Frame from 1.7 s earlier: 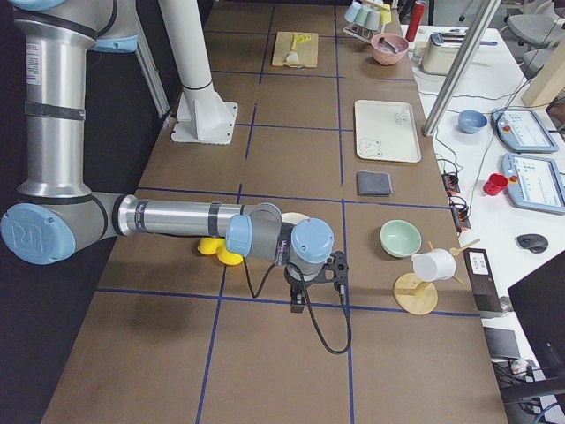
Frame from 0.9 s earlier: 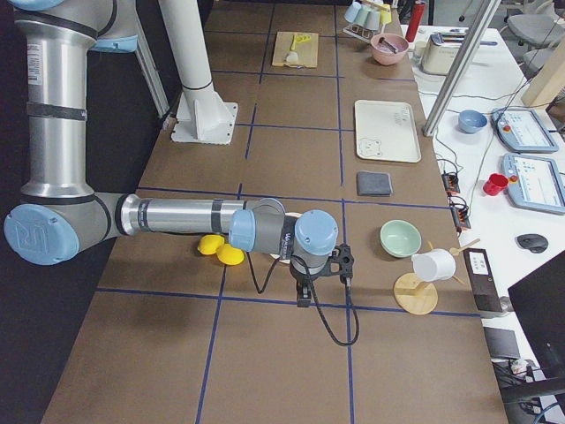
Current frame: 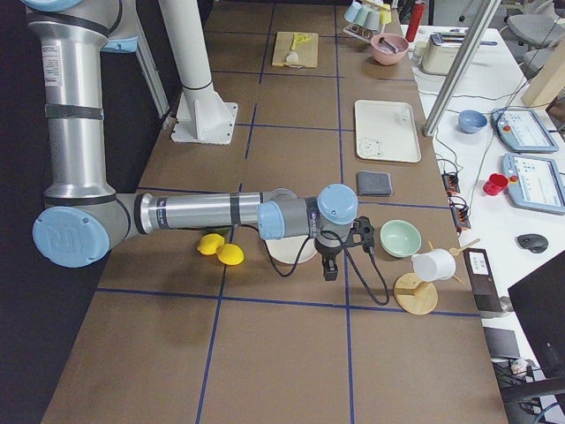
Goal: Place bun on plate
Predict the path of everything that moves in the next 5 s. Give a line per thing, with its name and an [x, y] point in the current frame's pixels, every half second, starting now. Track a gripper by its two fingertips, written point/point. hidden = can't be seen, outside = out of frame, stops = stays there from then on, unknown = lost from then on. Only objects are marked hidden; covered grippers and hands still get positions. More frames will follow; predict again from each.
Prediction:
cream round plate: [292, 238] [292, 238] [292, 238] [292, 238] [292, 238] [294, 235] [298, 227] [305, 194] [311, 152] [316, 119] [314, 120]
robot's right gripper: [322, 245]/[327, 275] [312, 236]/[312, 263] [301, 241]/[299, 266] [294, 247]/[293, 270] [290, 251]/[289, 271] [289, 258]/[288, 266] [292, 252]/[292, 253] [318, 213]/[318, 215] [326, 159]/[326, 160] [315, 132]/[314, 133] [306, 132]/[306, 133]

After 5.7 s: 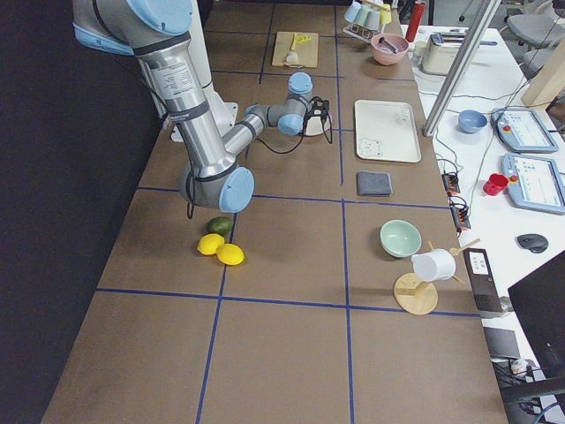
small white bun: [291, 57] [291, 57] [291, 57] [291, 57] [291, 57] [291, 57] [291, 57] [291, 57] [293, 58] [297, 58] [299, 71]
robot's left gripper: outside outside [310, 15]/[310, 21] [299, 35]/[301, 43] [292, 47]/[294, 55] [288, 52]/[289, 60] [288, 52]/[289, 61] [288, 55]/[289, 61] [289, 56]/[289, 57] [291, 54]/[292, 56] [299, 66]/[299, 68]
robot's right gripper: [306, 124]/[304, 135] [319, 115]/[315, 135] [326, 128]/[325, 148] [328, 148]/[330, 168] [328, 167]/[331, 189] [326, 181]/[330, 203] [322, 196]/[327, 221] [319, 210]/[325, 236] [319, 220]/[325, 246] [312, 240]/[318, 268] [297, 277]/[303, 309]

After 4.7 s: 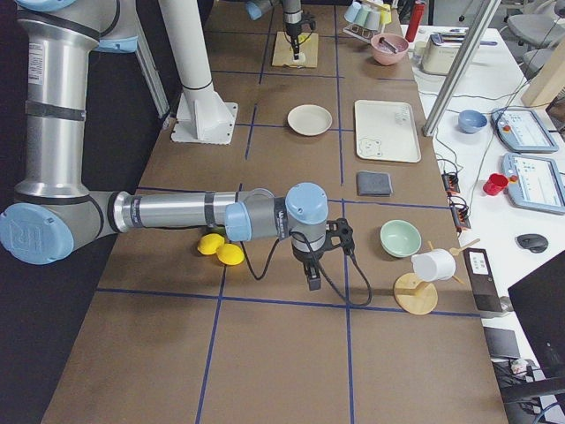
small white bun: [298, 58] [299, 78] [301, 97] [304, 113] [305, 120] stops
robot's left gripper: [295, 58]/[295, 60] [299, 73]/[299, 75] [296, 99]/[297, 101] [301, 116]/[302, 118] [303, 117]/[304, 120] [302, 114]/[304, 122] [306, 103]/[309, 115] [317, 69]/[317, 82] [327, 34]/[324, 44] outside/[323, 8] outside
robot's right gripper: [307, 253]/[313, 283] [294, 283]/[299, 315] [293, 284]/[298, 317] [295, 283]/[299, 316] [296, 281]/[300, 314] [296, 280]/[300, 313] [297, 280]/[301, 313] [298, 281]/[301, 313] [308, 274]/[311, 306] [313, 271]/[316, 303] [314, 270]/[318, 302]

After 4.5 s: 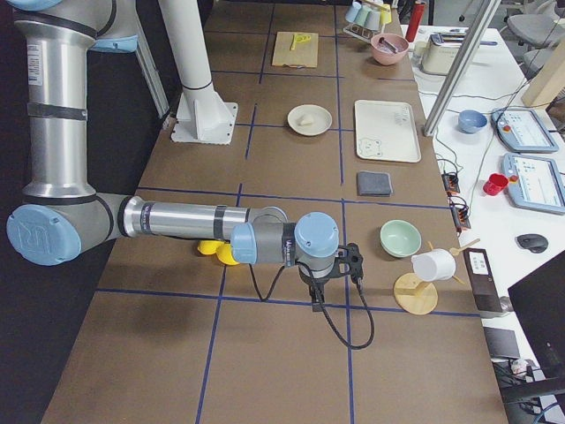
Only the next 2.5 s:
robot's left gripper: outside/[323, 6] outside stops

